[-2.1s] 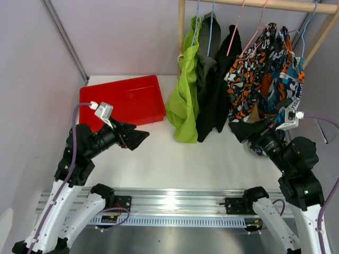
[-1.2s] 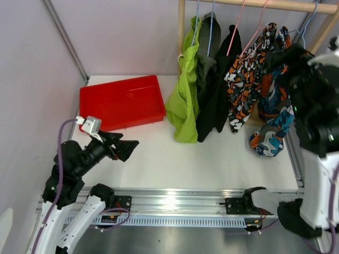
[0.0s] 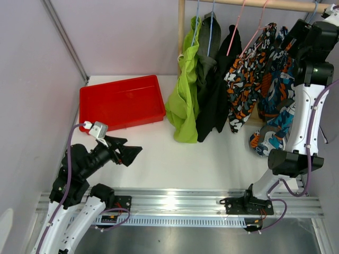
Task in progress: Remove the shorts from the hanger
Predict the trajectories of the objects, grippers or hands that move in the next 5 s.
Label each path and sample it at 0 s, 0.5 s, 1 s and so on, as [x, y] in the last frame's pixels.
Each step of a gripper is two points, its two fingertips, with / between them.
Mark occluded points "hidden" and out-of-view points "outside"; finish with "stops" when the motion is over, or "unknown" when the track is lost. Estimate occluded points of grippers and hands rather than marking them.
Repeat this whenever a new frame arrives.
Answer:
blue and orange patterned shorts: [279, 93] [274, 94] [269, 95] [269, 89] [273, 104] [268, 112] [268, 117] [264, 125] [251, 135] [229, 137] [177, 105]
blue wire hanger: [300, 42] [300, 42] [301, 39] [304, 39] [310, 58] [304, 65] [305, 78] [302, 90] [293, 102] [285, 112] [256, 155]
robot's left gripper: [127, 139]/[141, 146] [127, 139]/[141, 147] [127, 139]/[141, 147] [127, 139]/[141, 147] [148, 128]/[158, 139] [218, 149]/[230, 170] [252, 146]/[270, 168] [271, 155]/[271, 156] [243, 198]/[243, 198] [211, 193]/[211, 193] [184, 80]/[184, 80]
robot's right gripper: [288, 41]/[309, 52] [295, 46]/[296, 47] [288, 40]/[288, 40] [299, 31]/[299, 31] [300, 64]/[300, 64] [290, 73]/[290, 73] [292, 83]/[292, 83] [296, 87]/[296, 87] [293, 93]/[294, 93] [290, 95]/[290, 95] [258, 152]/[258, 152]

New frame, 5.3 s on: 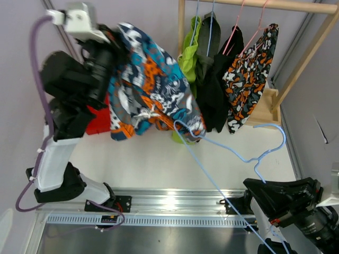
blue and orange patterned shorts: [151, 89] [121, 84] [131, 88] [134, 95] [134, 99] stops
blue wire hanger: [241, 177] [241, 165] [250, 149] [271, 105] [290, 62] [295, 45] [294, 45] [299, 46] [300, 44] [299, 41] [299, 40]
robot's left gripper: [127, 26]/[127, 26] [105, 21]/[105, 21] [112, 63]/[129, 59] [92, 87]/[114, 82] [104, 123]/[123, 119] [108, 128]/[126, 125] stops
robot's right gripper: [247, 175]/[247, 175] [242, 161]/[242, 161] [250, 145]/[250, 145] [277, 101]/[277, 101] [292, 59]/[292, 59] [297, 35]/[297, 35] [290, 46]/[290, 46] [290, 44]/[312, 56] [286, 33]/[308, 46] [248, 41]/[267, 49] [242, 42]/[257, 48]

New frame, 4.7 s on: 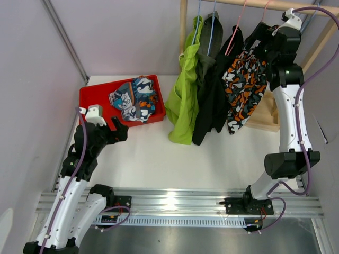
blue wire hanger: [299, 40] [299, 40] [298, 38] [295, 45] [299, 47] [297, 47] stops
orange camouflage shorts: [249, 79] [250, 82] [253, 78] [268, 72] [270, 87] [265, 108] [256, 124] [247, 124] [239, 108] [207, 98] [139, 89]
pink wire hanger: [258, 38] [260, 38] [265, 37] [287, 38] [292, 60] [296, 77] [288, 89] [282, 103] [280, 127] [259, 165] [233, 189]
black shorts: [217, 91] [217, 91] [221, 90] [222, 89] [223, 90] [223, 88] stops
robot's left gripper: [109, 129]/[127, 126] [109, 129]/[127, 127] [113, 129]/[131, 128] [141, 121]/[157, 129] [207, 142]/[215, 163] [247, 153]/[255, 178] [259, 169]/[259, 169] [216, 202]/[216, 202] [242, 111]/[242, 111] [196, 58]/[196, 58] [90, 39]/[90, 39]
robot's right gripper: [246, 41]/[265, 49] [245, 46]/[248, 48] [255, 46]/[255, 46] [273, 52]/[273, 52] [272, 69]/[272, 69] [271, 87]/[272, 87] [269, 90]/[269, 90] [262, 91]/[262, 91] [266, 129]/[266, 129] [237, 172]/[237, 172] [229, 208]/[229, 208]

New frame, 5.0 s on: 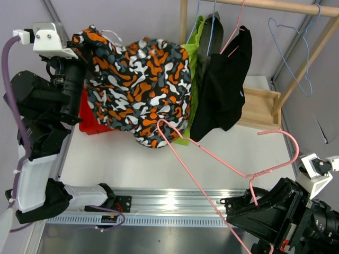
orange camouflage shorts: [139, 89] [144, 87] [138, 94] [142, 99] [142, 99] [142, 99] [143, 99] [138, 100] [124, 101] stops
pink wire hanger: [233, 190] [236, 162] [237, 154] [233, 159] [233, 159] [232, 161] [231, 162] [232, 162] [232, 162] [237, 139] [276, 82]
lime green shorts: [185, 89] [184, 87] [181, 82] [179, 80] [179, 80] [179, 80] [179, 80] [178, 82] [176, 85] stops
robot's left gripper: [92, 40]/[92, 40] [102, 25]/[102, 25] [79, 53]/[92, 47] [71, 88]/[85, 78] [111, 71]/[129, 66] [119, 88]/[135, 88] [136, 93]/[144, 94] [124, 89]/[124, 89] [94, 77]/[94, 77] [87, 89]/[103, 80] [86, 99]/[105, 92]
robot's right gripper: [229, 210]/[229, 209] [230, 171]/[230, 171] [229, 156]/[229, 156] [224, 166]/[224, 166] [224, 165]/[224, 165] [222, 169]/[222, 169] [222, 169]/[222, 169] [223, 169]/[223, 169] [223, 169]/[223, 169] [222, 150]/[222, 150] [259, 87]/[259, 87]

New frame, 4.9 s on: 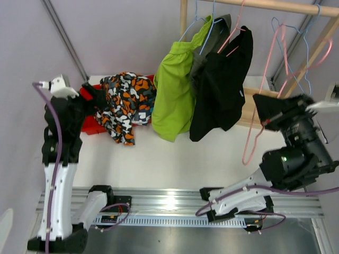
pink wire hanger: [278, 87] [260, 38] [265, 27] [246, 32] [280, 56] [266, 112] [257, 114] [243, 137] [213, 179] [182, 190] [228, 135]
robot's left gripper: [85, 98]/[105, 90] [99, 113]/[117, 109] [108, 117]/[125, 115] [111, 119]/[129, 117] [111, 119]/[129, 118] [112, 120]/[130, 119] [114, 120]/[131, 119] [120, 122]/[138, 123] [121, 122]/[139, 123] [122, 122]/[139, 124] [124, 123]/[141, 125]
robot's right gripper: [258, 93]/[258, 93] [242, 63]/[243, 63] [262, 38]/[263, 38] [207, 56]/[207, 56] [303, 64]/[303, 64] [244, 124]/[244, 124] [243, 119]/[243, 119] [223, 134]/[223, 134] [198, 231]/[198, 231] [184, 237]/[184, 237] [227, 139]/[227, 138]

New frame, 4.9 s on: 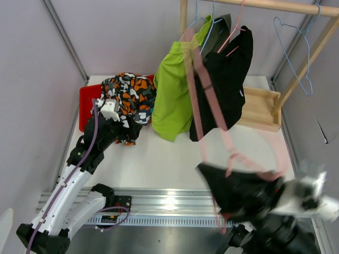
blue wire hanger: [297, 47] [295, 38] [293, 36] [286, 51] [278, 45] [280, 46] [277, 47] [275, 50] [278, 47] [282, 45] [280, 44]
pink wire hanger: [225, 138] [249, 110] [269, 86] [280, 76] [299, 55] [298, 48] [299, 47] [297, 49] [298, 47] [300, 47] [300, 48]
robot's left gripper: [123, 123]/[141, 125] [124, 124]/[142, 126] [122, 124]/[141, 125] [122, 124]/[140, 125] [121, 124]/[140, 125] [121, 124]/[139, 125] [121, 124]/[140, 125] [128, 105]/[148, 108] [129, 111]/[148, 114] stops
robot's right gripper: [206, 158]/[206, 158] [307, 74]/[307, 74] [255, 104]/[255, 104] [266, 84]/[266, 84] [291, 59]/[291, 59] [285, 41]/[285, 42] [282, 47]/[292, 55] [263, 47]/[283, 57] [227, 37]/[249, 43] [222, 37]/[240, 43] [220, 41]/[227, 44]

